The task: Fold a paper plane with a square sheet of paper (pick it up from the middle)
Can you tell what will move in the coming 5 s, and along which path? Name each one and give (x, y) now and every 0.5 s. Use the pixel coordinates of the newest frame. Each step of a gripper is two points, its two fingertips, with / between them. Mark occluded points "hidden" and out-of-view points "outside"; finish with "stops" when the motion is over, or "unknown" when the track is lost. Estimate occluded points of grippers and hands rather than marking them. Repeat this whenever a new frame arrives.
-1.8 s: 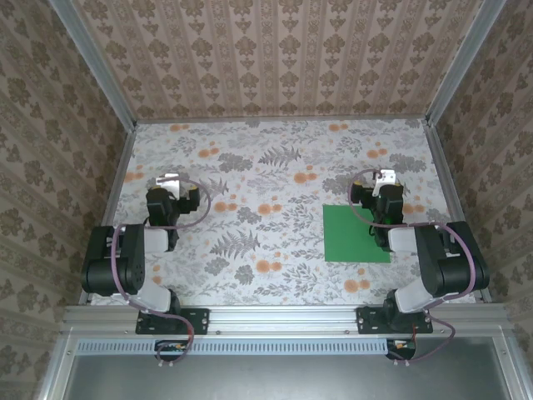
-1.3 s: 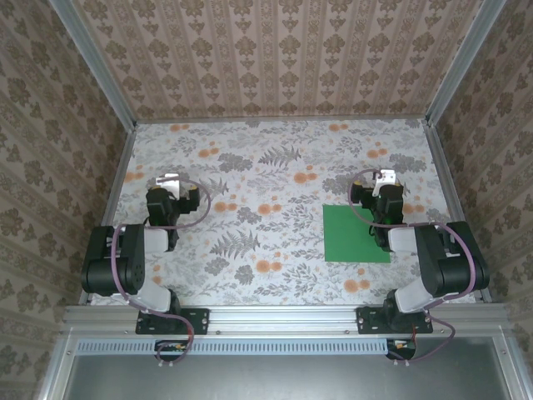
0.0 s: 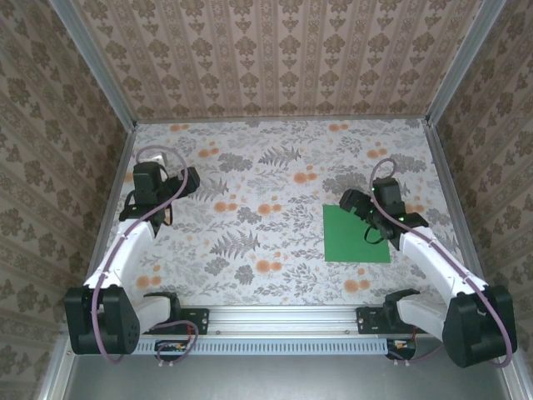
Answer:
green square sheet of paper: (356, 233) (356, 233) (318, 209) (303, 198) (301, 197) (301, 197) (301, 196) (291, 198) (282, 201) (276, 204) (277, 204)
robot's left gripper: (164, 183)/(191, 173) (167, 187)/(193, 176) (167, 190)/(193, 179) (178, 193)/(202, 183) (195, 189)/(219, 178) (201, 192)/(222, 180) (202, 193)/(223, 180) (206, 196)/(226, 183) (231, 195)/(244, 183) (256, 201)/(265, 192) (255, 197)/(266, 187)
robot's right gripper: (347, 199)/(372, 212) (332, 223)/(357, 237) (302, 203)/(325, 214) (286, 190)/(312, 195) (284, 194)/(309, 185) (287, 203)/(310, 194) (288, 202)/(308, 194) (284, 201)/(290, 201) (271, 200)/(277, 204) (276, 204)/(285, 209) (275, 204)/(286, 211)

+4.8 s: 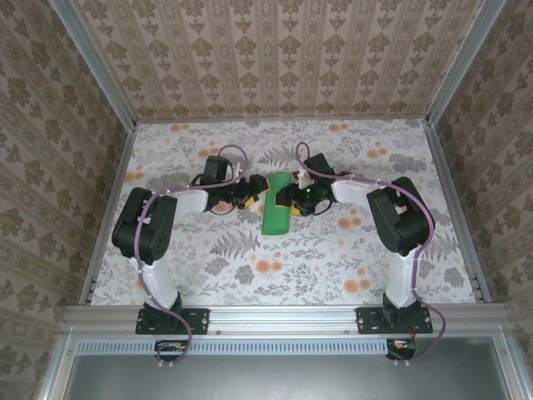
robot's left gripper: (257, 198)/(269, 188) (260, 198)/(267, 190) (268, 195)/(270, 192) (267, 196)/(267, 196) (268, 197)/(268, 197) (265, 199)/(270, 194) (240, 187)/(252, 179) (235, 192)/(254, 182) (250, 191)/(266, 184) (269, 199)/(281, 194) (277, 200)/(284, 197)
robot's right gripper: (275, 205)/(286, 211) (275, 206)/(286, 213) (275, 205)/(285, 212) (280, 200)/(292, 208) (286, 204)/(297, 210) (290, 207)/(299, 211) stops

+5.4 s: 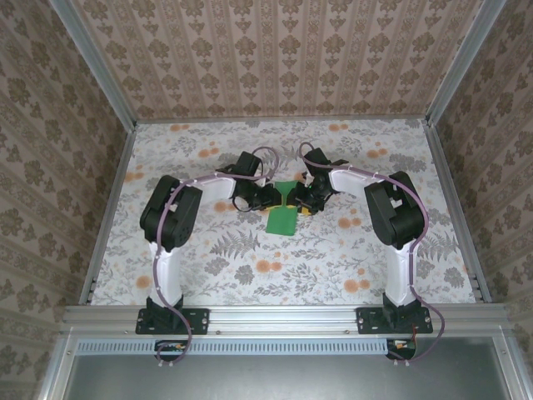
robot's right gripper: (291, 209)/(301, 214) (292, 206)/(305, 211) (296, 198)/(298, 198) (283, 205)/(283, 205) (287, 210)/(287, 211) (298, 212)/(298, 212) (290, 210)/(290, 210) (290, 220)/(290, 220) (297, 223)/(297, 223) (285, 226)/(286, 227) (300, 238)/(301, 238)

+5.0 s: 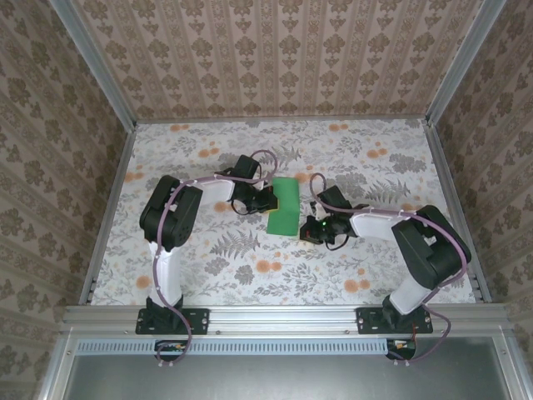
green square sheet of paper: (284, 206) (284, 206) (285, 207) (285, 208) (285, 208) (285, 208) (285, 208) (285, 208) (270, 217) (266, 224) (266, 224)
robot's left gripper: (275, 212)/(275, 212) (275, 212)/(276, 212) (275, 212)/(275, 212) (275, 212)/(275, 212) (275, 212)/(275, 212) (275, 212)/(275, 212) (275, 211)/(275, 211) (275, 211)/(275, 211) (262, 219)/(262, 219) (260, 219)/(261, 219) (275, 224)/(275, 224)
robot's right gripper: (300, 238)/(300, 238) (286, 200)/(286, 201) (297, 195)/(297, 195) (294, 189)/(294, 189) (293, 187)/(294, 187) (307, 186)/(307, 186) (284, 215)/(285, 215) (297, 230)/(297, 230) (296, 218)/(296, 218) (278, 217)/(278, 217) (274, 218)/(275, 218)

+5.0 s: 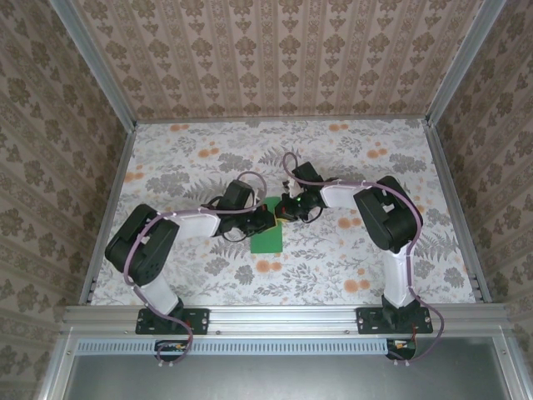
robot's left gripper: (275, 224)/(275, 224) (280, 231)/(280, 231) (279, 231)/(279, 231) (279, 231)/(279, 231) (273, 218)/(273, 218) (272, 207)/(272, 207) (272, 210)/(272, 210) stops
robot's right gripper: (274, 218)/(275, 218) (274, 218)/(274, 218) (273, 216)/(274, 216) (276, 195)/(277, 195) (283, 190)/(283, 190) (277, 216)/(278, 216) (273, 223)/(274, 224) (278, 233)/(278, 234) (282, 249)/(282, 249) (272, 235)/(272, 235) (282, 249)/(282, 249)

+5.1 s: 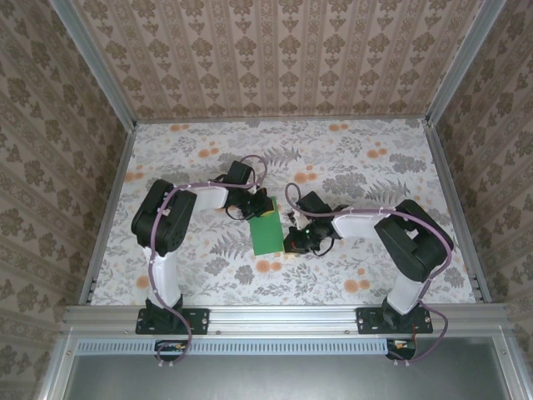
green square sheet of paper: (266, 226) (266, 224) (271, 223) (276, 222) stops
robot's left gripper: (272, 211)/(272, 211) (246, 188)/(259, 180) (209, 214)/(231, 200) (229, 222)/(252, 211) (249, 229)/(270, 219) (254, 237)/(274, 228) (258, 238)/(278, 230) (261, 240)/(282, 232) (259, 240)/(280, 233) (259, 243)/(281, 237) (258, 243)/(277, 234)
robot's right gripper: (284, 252)/(284, 252) (272, 224)/(276, 225) (266, 212)/(274, 213) (281, 209)/(290, 211) (281, 201)/(291, 203) (285, 202)/(294, 204) stops

